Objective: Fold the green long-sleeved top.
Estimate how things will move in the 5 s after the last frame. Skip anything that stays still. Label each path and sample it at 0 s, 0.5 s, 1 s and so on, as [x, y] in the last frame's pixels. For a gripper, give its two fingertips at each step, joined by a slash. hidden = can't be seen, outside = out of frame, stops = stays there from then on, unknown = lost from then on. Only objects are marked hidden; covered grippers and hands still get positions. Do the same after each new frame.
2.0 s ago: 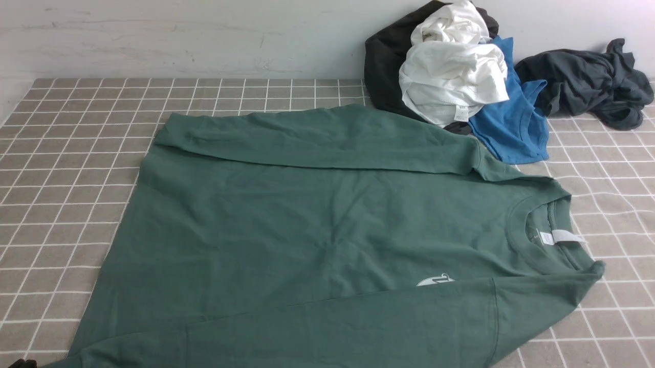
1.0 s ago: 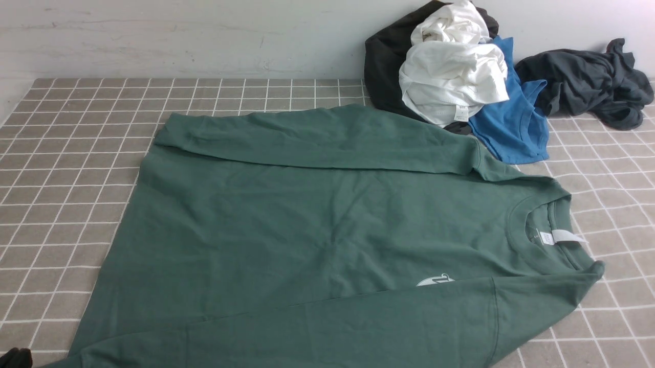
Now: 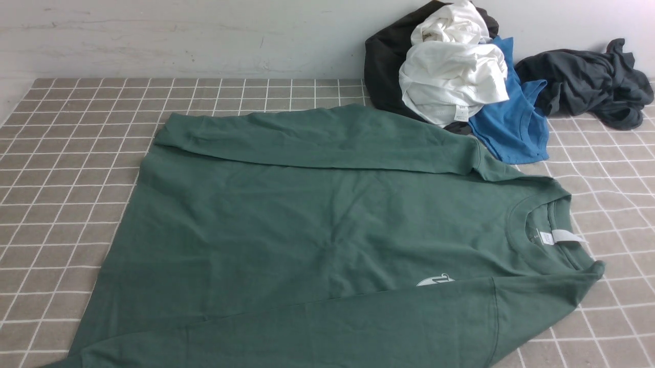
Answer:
robot's left gripper: outside [50, 216]/[50, 216] [72, 341]/[89, 338] outside outside [66, 339]/[66, 339] [76, 133]/[76, 133] [122, 180]/[122, 180] [134, 185]/[134, 185] [133, 186]/[133, 186] [129, 183]/[129, 183]
robot's right gripper: outside [627, 271]/[628, 271] [489, 331]/[489, 331] [479, 341]/[479, 341] [480, 344]/[480, 344] [479, 344]/[480, 344] [481, 326]/[481, 326] [493, 304]/[493, 304] [473, 269]/[499, 258] [495, 273]/[496, 272] [512, 246]/[513, 246]

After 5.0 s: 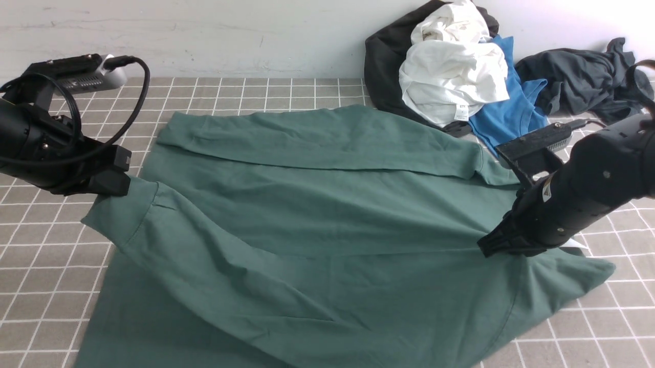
robot's left gripper: [129, 183]/[129, 183] [117, 182]/[122, 182] [112, 136]/[141, 132] [148, 138]/[176, 131] [171, 137]/[194, 132] [180, 120]/[182, 120] [142, 162]/[144, 163] [134, 219]/[150, 222] [92, 351]/outside outside outside
robot's right gripper: [512, 246]/[513, 246] [513, 242]/[515, 242] [514, 219]/[534, 214] [438, 333]/[439, 332] outside outside [452, 274]/[452, 274] [475, 252]/[475, 252] [455, 284]/[455, 284] [441, 292]/[441, 292] [441, 292]/[441, 292]

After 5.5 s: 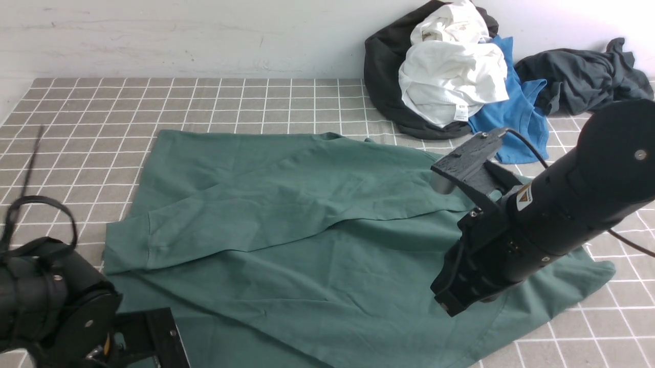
green long-sleeved top: [320, 259] [320, 259] [320, 259] [320, 258] [320, 258] [320, 254] [314, 246] [311, 244] [312, 244] [313, 244] [328, 224]
robot's left gripper: outside outside outside outside outside outside [80, 257]/[82, 257] [105, 271]/[109, 273] [113, 284]/[149, 303] [163, 303]/[163, 303] [104, 171]/[105, 171]
robot's right gripper: [440, 291]/[440, 291] [438, 288]/[438, 288] [422, 215]/[422, 214] [518, 312]/[515, 279] [530, 335]/[524, 303] [530, 329]/[530, 329] [530, 264]/[530, 264] [511, 253]/[511, 252] [502, 255]/[502, 255] [503, 257]/[503, 256] [533, 217]/[534, 217]

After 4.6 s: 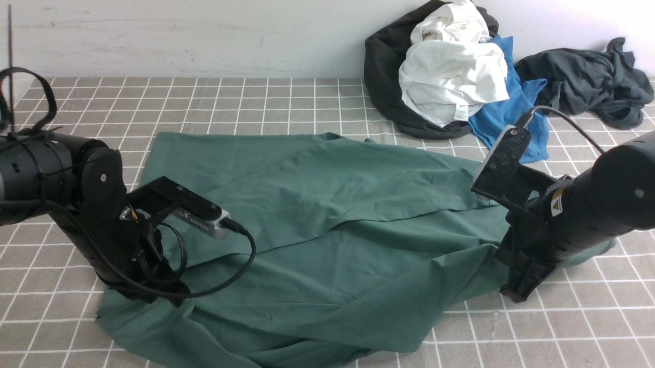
green long-sleeved top: [313, 244] [331, 220] [341, 206] [341, 206] [340, 205] [341, 187] [344, 173] [348, 179] [348, 185] [336, 190] [335, 190]
robot's left gripper: [160, 297]/[160, 297] [101, 152]/[102, 152] [131, 147]/[131, 147] [166, 203]/[190, 206] [189, 181]/[190, 181] [145, 74]/[146, 74] [165, 104]/[167, 104] [157, 100]/[179, 103] [197, 218]/[198, 219] [155, 203]/[155, 203] [107, 72]/[107, 72]
robot's right gripper: [504, 258]/[504, 258] [536, 206]/[536, 206] [508, 170]/[508, 170] [503, 188]/[503, 188] [505, 192]/[505, 192] [507, 152]/[507, 152] [489, 140]/[490, 139] [510, 110]/[523, 105] [506, 229]/[506, 229] [567, 199]/[567, 199] [555, 185]/[570, 185]

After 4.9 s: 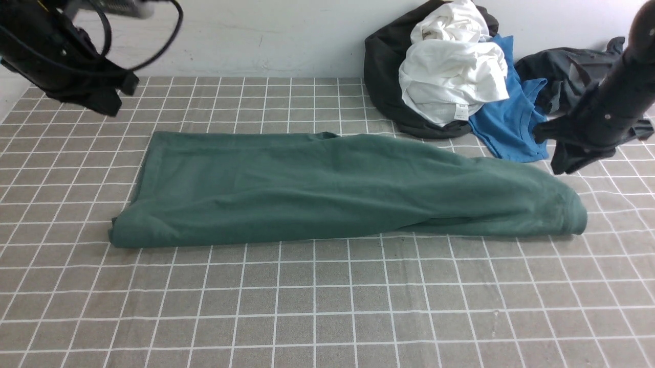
green long-sleeved top: [336, 190] [332, 190] [331, 188] [350, 185] [322, 191] [305, 195] stops
robot's left gripper: [120, 102]/[120, 102] outside outside [70, 244]/[70, 244] [92, 255]/[92, 255] [92, 257]/[93, 257] [110, 252]/[110, 252] [5, 218]/[5, 218] outside outside [4, 295]/[4, 295]
robot's right gripper: [554, 171]/[562, 171] [538, 220]/[573, 223] [582, 164]/[584, 164] [471, 48]/[473, 47] [223, 176]/[230, 172] [223, 123]/[242, 108] [197, 213]/[197, 213] [212, 98]/[212, 98] outside [625, 323]/[625, 323] outside

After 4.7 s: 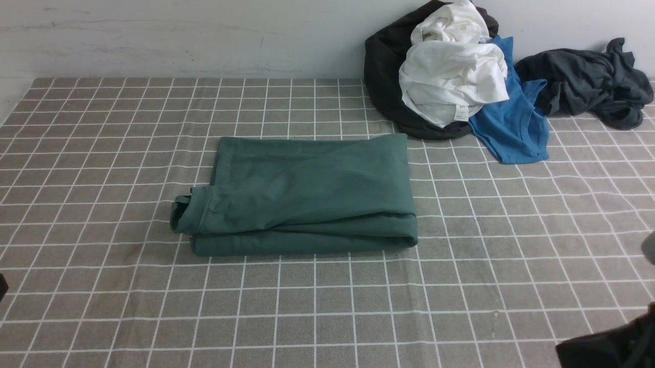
robot's left gripper: outside [6, 296]/[6, 296] [7, 297]/[7, 297] [7, 297]/[7, 297] [7, 297]/[7, 297] [7, 297]/[7, 297] [9, 298]/[9, 299] [9, 299]/[9, 299] [43, 330]/[43, 330] [3, 320]/[4, 320] outside
robot's right gripper: [569, 354]/[569, 354] outside outside outside outside outside outside stops

